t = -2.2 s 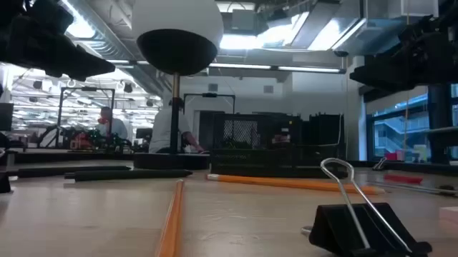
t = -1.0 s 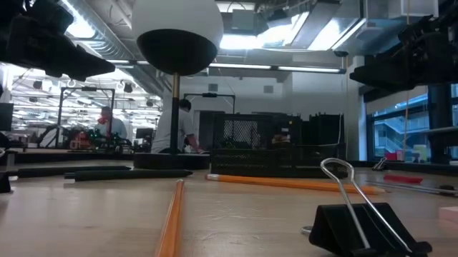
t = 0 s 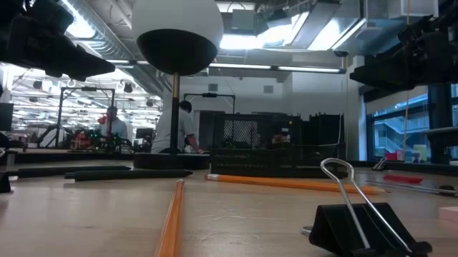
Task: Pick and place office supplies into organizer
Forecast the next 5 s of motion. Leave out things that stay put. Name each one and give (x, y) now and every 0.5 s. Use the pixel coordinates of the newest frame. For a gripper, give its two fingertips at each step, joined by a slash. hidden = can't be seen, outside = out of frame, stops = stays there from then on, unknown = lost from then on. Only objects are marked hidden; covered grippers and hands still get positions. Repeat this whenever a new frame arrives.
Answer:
robot's left gripper: (114, 70)/(111, 68) (114, 70)/(111, 68) (114, 70)/(111, 68) (114, 70)/(111, 68) (114, 70)/(111, 68) (114, 70)/(111, 68) (115, 71)/(110, 67) (115, 71)/(110, 68) (115, 71)/(110, 68) (111, 68)/(105, 64) (119, 51)/(111, 45)

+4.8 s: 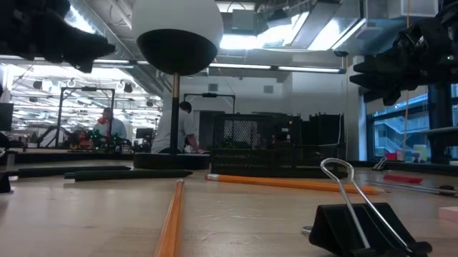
robot's left gripper: (114, 48)/(107, 42) (134, 51)/(127, 45) (150, 68)/(138, 63) (133, 110)/(123, 107) (112, 146)/(105, 144) (94, 168)/(92, 169) (82, 184)/(80, 186) (79, 188)/(78, 190) (87, 184)/(86, 185) (87, 182)/(89, 184) (80, 179)/(80, 183)

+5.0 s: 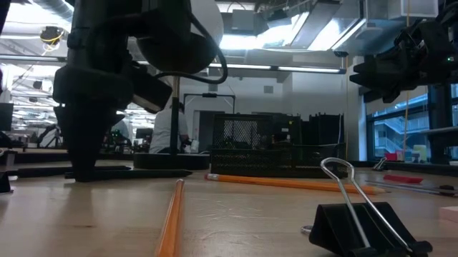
black pen: (127, 174) (127, 174) (127, 174) (126, 175) (131, 175) (135, 175) (139, 180) (139, 181) (137, 182) (159, 168) (195, 125)
orange pencil: (172, 221) (172, 221) (172, 221) (172, 221) (172, 221) (172, 221) (171, 222) (168, 223) (163, 224) stops
orange pencil: (296, 183) (296, 183) (296, 183) (296, 183) (296, 183) (296, 183) (309, 186) stops
robot's left gripper: (80, 179)/(80, 183) (85, 182)/(83, 184) (85, 183)/(84, 184) (83, 193)/(83, 196) (79, 195)/(80, 197) (87, 193)/(85, 195) (90, 193)/(81, 196) (92, 195)/(73, 199) (89, 196)/(78, 198) (110, 179)/(102, 181) (149, 145)/(143, 147)

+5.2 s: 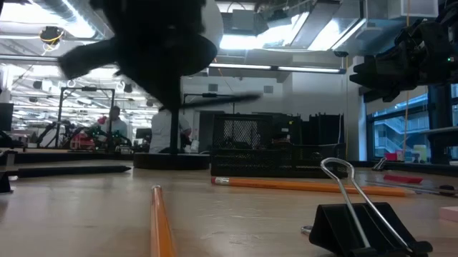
black pen: (210, 102) (223, 69) (227, 88) (231, 101) (233, 112) (229, 128) (233, 133) stops
robot's left gripper: (181, 104)/(177, 108) (207, 66)/(205, 69) (208, 81)/(206, 83) (209, 86)/(208, 88) (213, 93)/(210, 96) (216, 101)/(210, 105) (218, 96)/(210, 107) (198, 95)/(194, 104) (132, 116)/(130, 121) (86, 124)/(88, 126) (58, 151)/(61, 149)

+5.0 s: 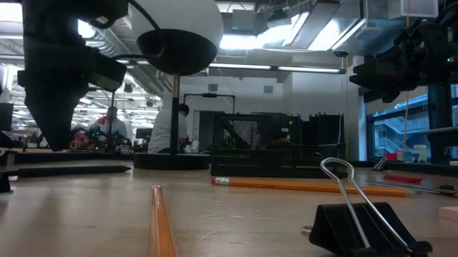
black pen: (70, 171) (70, 171) (70, 171) (70, 171) (70, 171) (70, 171) (70, 171) (74, 171) (112, 155) (183, 94) (221, 54)
robot's left gripper: (58, 151)/(61, 149) (49, 151)/(53, 148) (26, 176)/(31, 178) (13, 183)/(19, 186) (11, 184)/(18, 186) (11, 184)/(16, 186) (23, 183)/(26, 185) (26, 183)/(25, 185) (63, 167)/(61, 167) (147, 115)/(144, 115) (192, 69)/(191, 72)

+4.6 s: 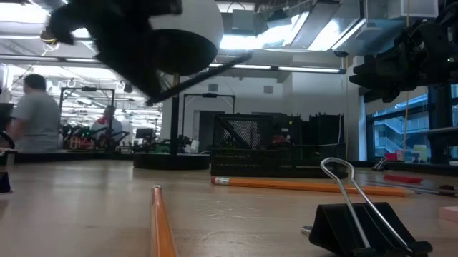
black pen: (198, 79) (226, 47) (230, 71) (230, 89) (232, 100) (234, 114) (232, 132) stops
robot's left gripper: (164, 99)/(162, 100) (195, 67)/(194, 70) (207, 73)/(205, 77) (208, 77)/(206, 82) (208, 80)/(205, 84) (213, 90)/(210, 94) (215, 107)/(211, 110) (217, 105)/(209, 113) (216, 89)/(211, 100) (213, 71)/(212, 76) (212, 116)/(204, 114)

